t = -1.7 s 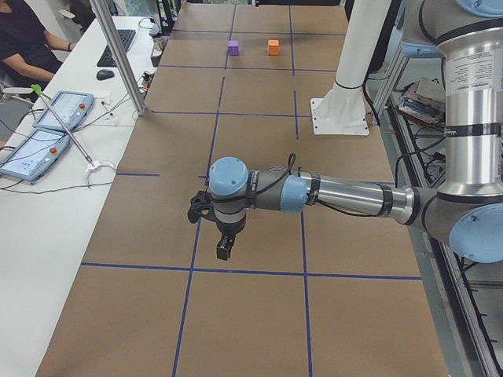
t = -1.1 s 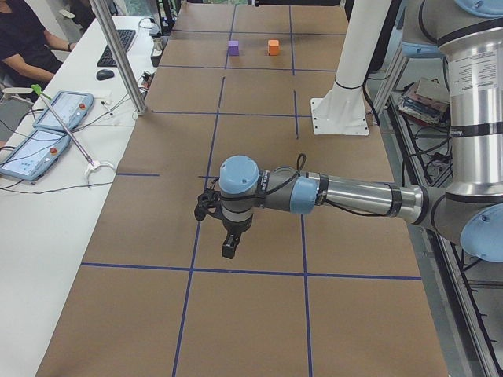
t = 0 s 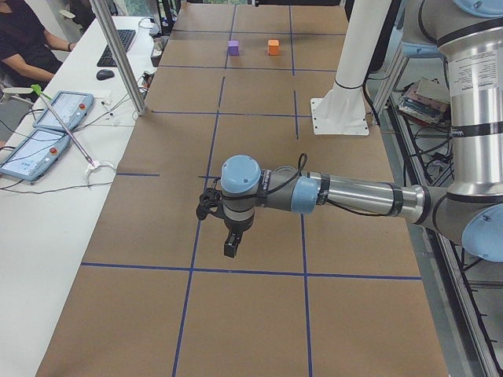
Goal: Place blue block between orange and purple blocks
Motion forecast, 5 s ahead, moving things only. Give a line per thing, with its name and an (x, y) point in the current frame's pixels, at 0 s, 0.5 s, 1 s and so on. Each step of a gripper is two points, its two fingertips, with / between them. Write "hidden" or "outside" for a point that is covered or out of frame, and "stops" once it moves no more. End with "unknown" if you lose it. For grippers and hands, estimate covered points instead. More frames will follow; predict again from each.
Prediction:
light blue block: hidden hidden hidden (240, 200) (240, 200) (240, 200) (242, 171) (244, 138) (246, 104) (245, 107) (245, 109)
robot's left gripper: (233, 253)/(242, 227) (238, 242)/(243, 217) (241, 209)/(240, 188) (242, 205)/(241, 186) (240, 207)/(239, 188) (241, 209)/(241, 191) (235, 179)/(235, 168) (241, 122)/(242, 113) (245, 112)/(247, 104) (246, 115)/(247, 107) (245, 117)/(247, 106)

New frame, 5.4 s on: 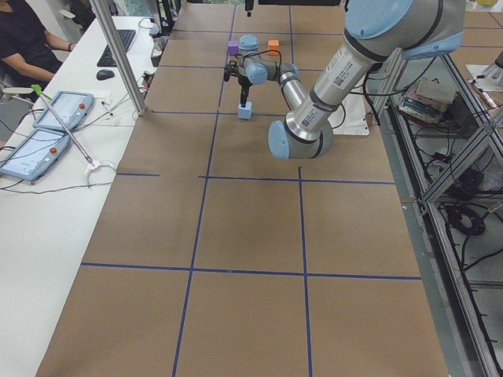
light blue block: (244, 111) (244, 111) (244, 111) (244, 111) (244, 111) (244, 111) (244, 105) (243, 94) (243, 84) (246, 65) (248, 46)
robot's left gripper: (244, 108)/(247, 95) (247, 112)/(250, 97) (249, 129)/(252, 114) (252, 140)/(256, 125) (252, 140)/(256, 125) (252, 139)/(256, 124) stops
robot's right gripper: (250, 17)/(248, 11) (245, 33)/(246, 29) (247, 61)/(250, 57) (248, 91)/(252, 83) (245, 106)/(250, 96) (244, 111)/(247, 101) (244, 114)/(246, 103) (243, 114)/(244, 105) (240, 91)/(241, 85) (239, 58)/(241, 52) (247, 40)/(248, 35)

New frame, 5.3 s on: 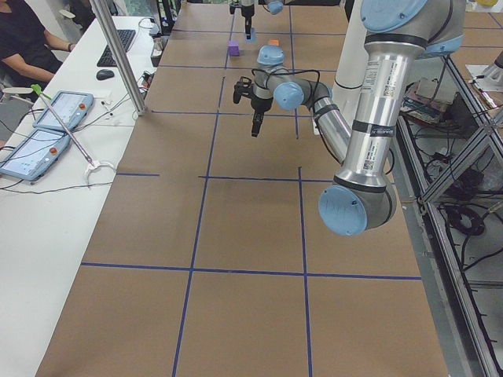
light blue block: (250, 35) (252, 41) (253, 45) stops
robot's left gripper: (254, 136)/(258, 120) (254, 136)/(258, 120) (254, 136)/(258, 120) (254, 136)/(258, 120) (254, 136)/(258, 120) (255, 141)/(258, 125) (250, 158)/(257, 143) (228, 191)/(239, 175) (214, 240)/(227, 218) (218, 262)/(229, 236) (221, 266)/(231, 239)
robot's right gripper: (250, 39)/(250, 35) (252, 44)/(253, 39) (253, 49)/(254, 44) (254, 52)/(254, 46) (254, 52)/(254, 46) (251, 45)/(251, 38) (249, 25)/(250, 19) (254, 10)/(254, 4) (259, 6)/outside (261, 7)/(260, 1) (263, 8)/(261, 2)

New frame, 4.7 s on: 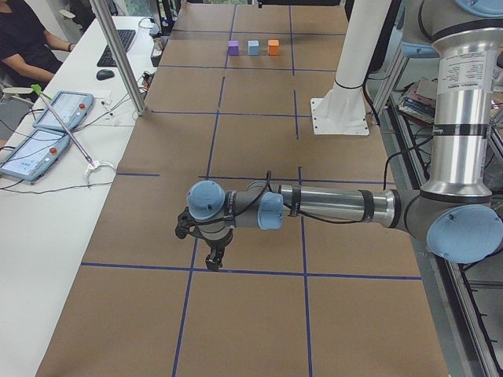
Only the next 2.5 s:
robot's left gripper: (219, 264)/(229, 238) (223, 267)/(232, 240) (225, 269)/(233, 242) (227, 273)/(235, 245) (229, 273)/(237, 245) (223, 268)/(232, 241)

